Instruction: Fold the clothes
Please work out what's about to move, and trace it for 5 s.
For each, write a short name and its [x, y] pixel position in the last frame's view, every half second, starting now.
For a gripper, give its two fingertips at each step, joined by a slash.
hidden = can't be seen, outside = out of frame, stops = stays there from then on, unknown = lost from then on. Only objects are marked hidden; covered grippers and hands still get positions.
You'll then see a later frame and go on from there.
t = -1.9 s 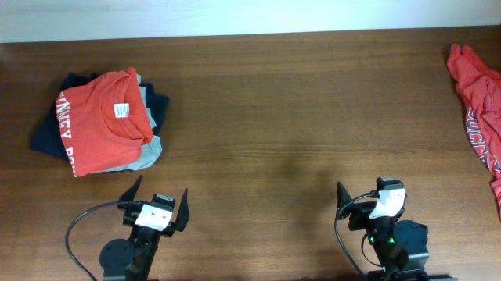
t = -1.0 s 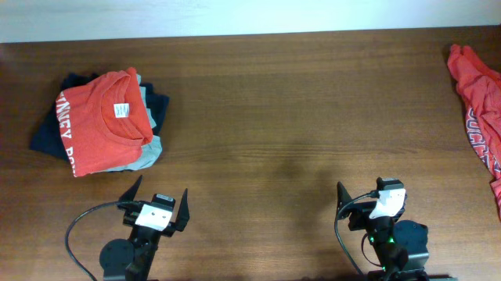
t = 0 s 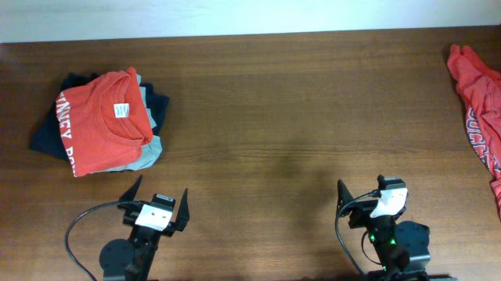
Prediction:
red soccer T-shirt: [484, 113] [484, 113] [484, 113] [484, 113] [484, 113] [484, 113] [483, 116] [477, 129] [436, 123] [395, 116] [385, 116]
robot's left gripper: [142, 176]/[183, 189] [135, 173]/[179, 182] [131, 136]/[174, 142] [146, 127]/[185, 132] [147, 128]/[185, 132] [147, 128]/[185, 132] [147, 128]/[185, 132] [147, 127]/[185, 132] [147, 126]/[185, 131] [147, 126]/[185, 131] [146, 122]/[185, 127]
robot's right gripper: [341, 181]/[378, 176] [343, 173]/[382, 168] [337, 130]/[376, 130] [441, 115]/[472, 143] [492, 172]/outside outside outside [497, 138]/[497, 138] [366, 103]/[366, 103] [301, 120]/[327, 122] [338, 157]/[362, 163]

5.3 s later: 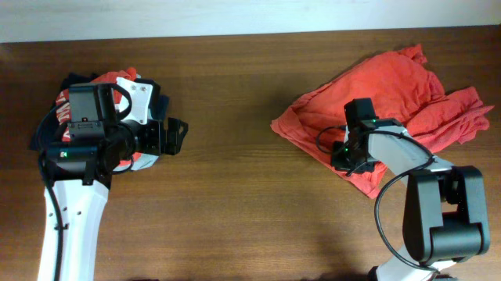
red soccer T-shirt: [385, 116] [368, 125] [347, 139] [327, 153] [315, 162] [315, 162] [315, 162] [315, 162] [310, 159] [301, 152] [290, 138]
robot's left gripper: [146, 122]/[185, 127] [146, 118]/[185, 123] [145, 114]/[184, 119] [154, 116]/[185, 121] [169, 134]/[205, 142] [183, 156]/[219, 167] [199, 190]/[230, 199] [216, 191]/[235, 195] [229, 182]/[232, 183] [210, 109]/[213, 109] [180, 82]/[189, 81]
robot's right gripper: [339, 166]/[346, 167] [272, 191]/[272, 191] [218, 240]/[226, 228] [325, 122]/[352, 129] [367, 133]/[384, 146] [378, 144]/[378, 144] [386, 120]/[404, 132] [383, 125]/[402, 139] [383, 125]/[402, 139] [382, 127]/[402, 142] [376, 126]/[401, 142]

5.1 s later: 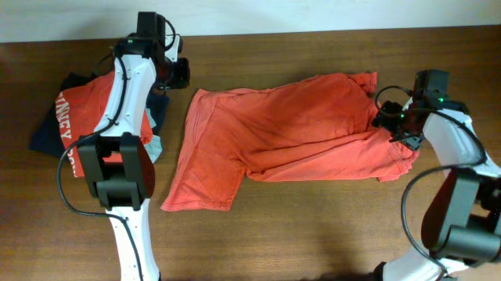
red soccer T-shirt: [287, 136] [287, 136] [291, 140] [295, 145] [296, 146] [297, 146] [303, 143] [309, 139] [310, 135] stops
robot's left gripper: [179, 83]/[189, 82] [192, 94]/[201, 94] [160, 76]/[174, 77] [162, 108]/[177, 110] [213, 182]/[224, 188] [214, 209]/[232, 217] [211, 177]/[211, 177] [181, 139]/[181, 139] [180, 138]/[180, 138] [179, 124]/[179, 124] [176, 121]/[176, 121]
robot's right gripper: [376, 121]/[400, 137] [380, 132]/[382, 133] [402, 141]/[403, 141] [403, 152]/[413, 159] [389, 140]/[413, 158] [389, 140]/[413, 158] [387, 148]/[411, 166] [382, 147]/[402, 162] [373, 170]/[377, 173] [392, 135]/[400, 139] [383, 143]/[399, 153]

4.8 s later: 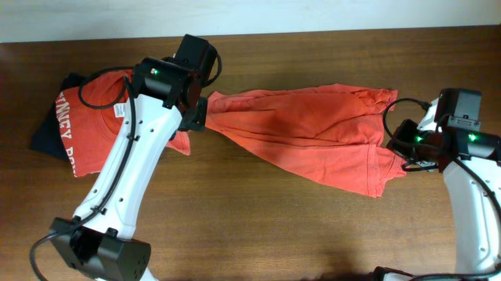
red soccer T-shirt: [312, 133] [312, 133] [312, 133] [312, 133] [312, 133] [305, 127] [287, 129] [273, 153] [280, 146] [299, 135] [299, 136]
robot's left gripper: [177, 120]/[177, 120] [176, 121]/[176, 121] [176, 121]/[176, 121] [176, 121]/[176, 121] [176, 121]/[176, 121] [175, 109]/[175, 109] [136, 90]/[136, 90] [89, 96]/[89, 96] [196, 16]/[196, 16] [197, 27]/[228, 40] [206, 81]/[220, 86]
robot's right gripper: [394, 144]/[395, 144] [370, 142]/[383, 153] [370, 151]/[371, 152] [365, 136]/[380, 150] [366, 148]/[369, 150] [388, 127]/[389, 128] [447, 120]/[447, 120] [474, 135]/[475, 136] [434, 104]/[434, 104] [407, 97]/[430, 116] [410, 125]/[430, 143]

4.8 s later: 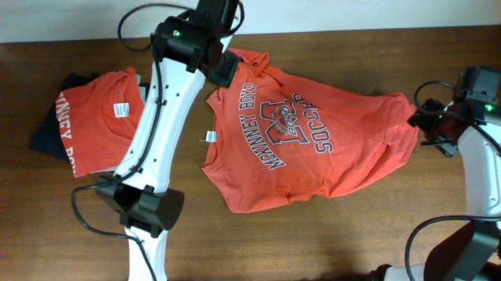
red soccer T-shirt: [299, 136] [299, 136] [299, 136] [283, 123] [277, 119] [275, 119] [275, 119] [277, 117] [284, 114] [291, 110] [292, 110]
robot's left gripper: [194, 63]/[223, 75] [229, 128]/[229, 128] [235, 149]/[235, 149] [204, 99]/[205, 99] [196, 65]/[208, 68] [197, 89]/[203, 91] [164, 68]/[179, 73] [137, 76]/[158, 81] [142, 95]/[161, 100] [147, 103]/[166, 108] [132, 154]/[154, 156]
robot's right gripper: [416, 121]/[437, 141] [403, 126]/[423, 144] [403, 126]/[422, 144] [402, 126]/[422, 144] [384, 139]/[405, 156] [359, 135]/[373, 146] [346, 141]/[361, 151] [358, 137]/[358, 138] [389, 59]/[389, 59] [386, 70]/[414, 89] [374, 102]/[397, 124]

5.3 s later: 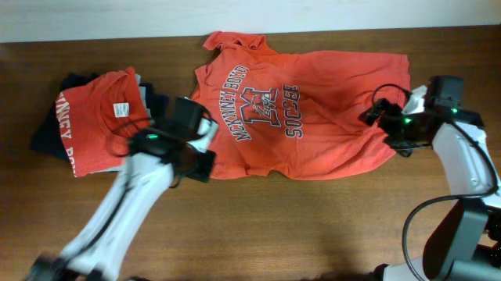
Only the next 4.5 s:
robot's left gripper: [192, 162]/[208, 167] [223, 167]/[234, 177] [218, 171]/[218, 171] [208, 125]/[216, 132] [207, 147]/[217, 155] [239, 159]/[248, 171] [240, 144]/[242, 146] [229, 135]/[229, 135] [222, 133]/[222, 133] [224, 130]/[224, 130]
robot's right gripper: [359, 117]/[383, 139] [350, 118]/[375, 138] [350, 119]/[375, 138] [350, 120]/[375, 140] [350, 120]/[375, 140] [349, 120]/[375, 140] [350, 120]/[375, 140] [353, 124]/[380, 143] [378, 142]/[403, 165] [367, 169]/[379, 181]

